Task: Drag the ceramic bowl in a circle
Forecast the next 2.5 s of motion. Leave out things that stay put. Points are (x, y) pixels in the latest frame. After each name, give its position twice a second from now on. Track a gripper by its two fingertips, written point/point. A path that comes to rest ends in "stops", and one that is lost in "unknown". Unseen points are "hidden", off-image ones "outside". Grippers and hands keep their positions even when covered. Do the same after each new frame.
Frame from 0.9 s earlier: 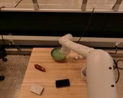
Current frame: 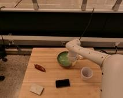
green ceramic bowl: (65, 59) (63, 62) (57, 63) (56, 60) (56, 57) (56, 54)
robot's right gripper: (73, 66)/(70, 65) (71, 69)/(69, 68) (66, 69)/(63, 68) (61, 65)/(59, 64) (61, 60)/(59, 59) (65, 59)/(63, 58)

